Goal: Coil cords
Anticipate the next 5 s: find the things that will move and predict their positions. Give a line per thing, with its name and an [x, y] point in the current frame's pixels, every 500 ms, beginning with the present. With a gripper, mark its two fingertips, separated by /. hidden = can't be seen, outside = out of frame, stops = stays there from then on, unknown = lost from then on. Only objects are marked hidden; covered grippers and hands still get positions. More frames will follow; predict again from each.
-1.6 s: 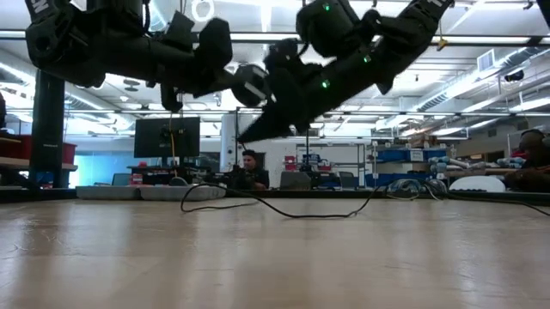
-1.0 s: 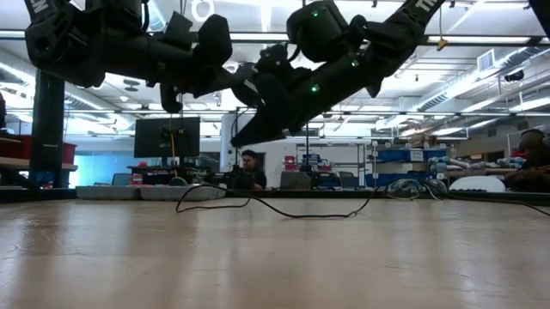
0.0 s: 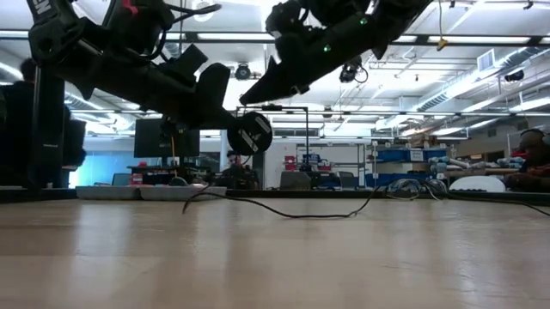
black spool with white labels: [250, 133] [254, 131] [256, 130] [256, 123] [256, 96] [227, 91] [226, 83] [227, 83] [228, 82] [227, 85] [223, 99]
thin black cord: [297, 216] [295, 216] [297, 216] [303, 215] [304, 215] [309, 214] [309, 214] [309, 213] [310, 213] [310, 212] [302, 215]
robot's left gripper: [239, 125]/[239, 125] [244, 123]/[244, 123] [246, 122]/[246, 122] [245, 115]/[245, 115] [244, 90]/[244, 90] [214, 87]/[214, 87] [213, 79]/[213, 79] [214, 79]/[214, 79] [215, 78]/[215, 78] [215, 78]/[215, 78] [214, 84]/[214, 84]
robot's right gripper: [242, 101]/[242, 101] [241, 79]/[241, 79] [243, 83]/[243, 83] [290, 124]/[290, 124] [293, 162]/[294, 163] [296, 150]/[296, 151] [254, 163]/[258, 168] [244, 138]/[252, 149] [248, 145]/[255, 154] [250, 148]/[250, 149] [204, 173]/[204, 173]

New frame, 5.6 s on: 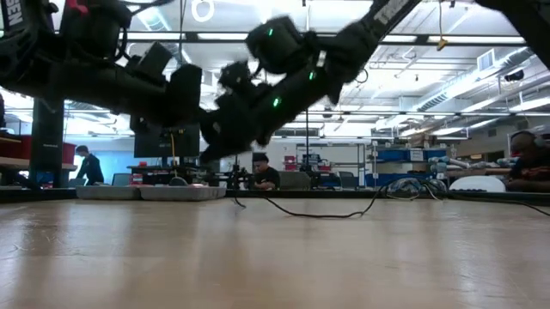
black spool with white labels: [223, 129] [229, 128] [229, 126] [229, 124] [228, 121] [228, 120] [229, 110] [231, 91] [234, 81] stops
robot's left gripper: [212, 117]/[212, 117] [217, 118]/[217, 118] [218, 119]/[218, 119] [218, 111]/[218, 111] [218, 113]/[218, 113] [217, 114]/[217, 114] [218, 103]/[218, 103] [218, 84]/[218, 84] [220, 77]/[220, 77] [223, 74]/[223, 74] [225, 75]/[225, 75]
robot's right gripper: [203, 157]/[203, 157] [213, 112]/[213, 112] [233, 100]/[233, 100] [251, 117]/[251, 117] [249, 93]/[249, 93] [241, 80]/[241, 80] [282, 145]/[282, 145] [324, 192]/[326, 195] [328, 90]/[327, 96] [262, 90]/[263, 96] [249, 82]/[249, 88]

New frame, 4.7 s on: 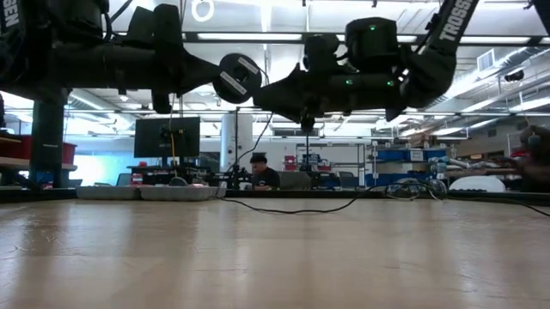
black spool with white labels: [237, 78] [237, 82] [242, 91] [243, 94] [244, 97] [240, 104] [234, 100] [244, 80] [252, 72] stops
robot's left gripper: [224, 72]/[224, 72] [225, 77]/[225, 77] [227, 95]/[227, 95] [229, 102]/[229, 102] [229, 108]/[229, 108] [227, 111]/[227, 111] [217, 111]/[217, 111] [235, 87]/[235, 87] [241, 81]/[241, 81] stops
robot's right gripper: [254, 94]/[255, 100] [250, 84]/[250, 85] [257, 89]/[257, 89] [259, 88]/[259, 88] [259, 88]/[259, 89] [270, 108]/[269, 113] [331, 138]/[331, 141] [356, 134]/[356, 137] [278, 139]/[280, 141] [269, 121]/[274, 123] [266, 117]/[271, 120]

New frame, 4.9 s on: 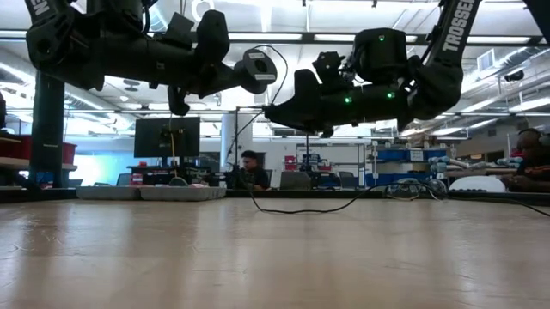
black spool with white labels: [255, 71] [255, 72] [256, 72] [258, 72] [250, 88] [250, 101] [250, 101] [262, 93] [276, 94] [282, 115] [281, 118]
robot's left gripper: [244, 80]/[244, 80] [244, 80]/[244, 80] [244, 81]/[244, 81] [248, 77]/[248, 77] [240, 97]/[240, 97] [239, 110]/[239, 110] [239, 108]/[239, 108] [252, 97]/[252, 97] [269, 98]/[269, 98] [268, 119]/[268, 119] [266, 124]/[266, 124]
robot's right gripper: [266, 114]/[271, 117] [266, 116]/[271, 119] [269, 115]/[269, 115] [249, 132]/[249, 132] [235, 118]/[235, 118] [251, 105]/[251, 105] [259, 104]/[259, 104] [255, 94]/[255, 94] [256, 98]/[256, 98] [267, 81]/[267, 81] [286, 86]/[286, 86]

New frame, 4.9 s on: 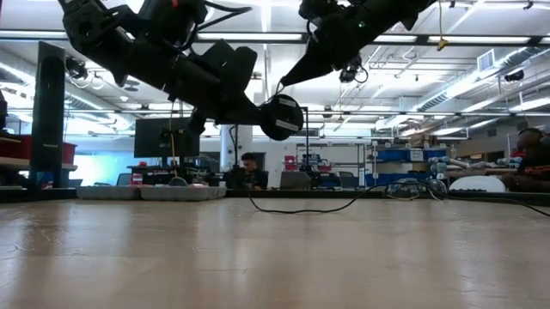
black spool with white labels: [281, 118] [282, 120] [283, 123] [285, 125] [289, 117] [287, 111] [263, 110] [245, 100] [240, 96] stops
thin black cord: [315, 211] [315, 211] [315, 211] [319, 211] [323, 211] [327, 209] [309, 212] [307, 212] [308, 212] stops
robot's left gripper: [266, 123]/[266, 123] [268, 126]/[268, 126] [266, 129]/[266, 129] [269, 127]/[269, 127] [276, 111]/[276, 111] [275, 109]/[275, 109] [245, 111]/[245, 111] [231, 94]/[231, 94] [225, 95]/[225, 95] [226, 93]/[226, 93] [228, 90]/[228, 90]
robot's right gripper: [283, 82]/[283, 82] [287, 80]/[287, 80] [288, 78]/[288, 78] [304, 102]/[304, 102] [315, 123]/[315, 123] [330, 133]/[328, 135] [324, 148]/[324, 151] [261, 151]/[262, 155] [234, 148]/[240, 155] [233, 161]/[234, 161] [222, 155]/[222, 155]

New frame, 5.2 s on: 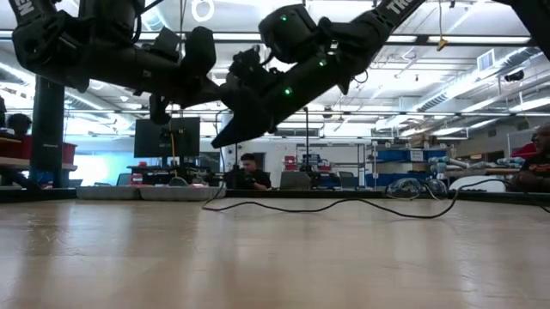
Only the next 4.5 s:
black spool with white labels: [237, 93] [232, 100] [233, 99] [242, 101] [246, 87] [242, 113] [239, 139] [245, 132] [254, 116] [257, 108]
thin black cord: [314, 210] [323, 209] [336, 204] [348, 205] [351, 204] [346, 204] stops
robot's left gripper: [227, 95]/[227, 95] [223, 108]/[223, 108] [224, 114]/[224, 114] [231, 115]/[231, 115] [235, 99]/[235, 99] [230, 127]/[230, 127] [220, 154]/[220, 154] [228, 140]/[228, 140] [241, 122]/[241, 122] [245, 112]/[245, 112]
robot's right gripper: [215, 142]/[215, 142] [220, 135]/[220, 135] [230, 110]/[230, 110] [264, 90]/[264, 90] [284, 136]/[285, 137] [300, 129]/[300, 129] [270, 123]/[270, 124] [269, 119]/[269, 121] [268, 118]/[268, 119] [268, 114]/[268, 115]

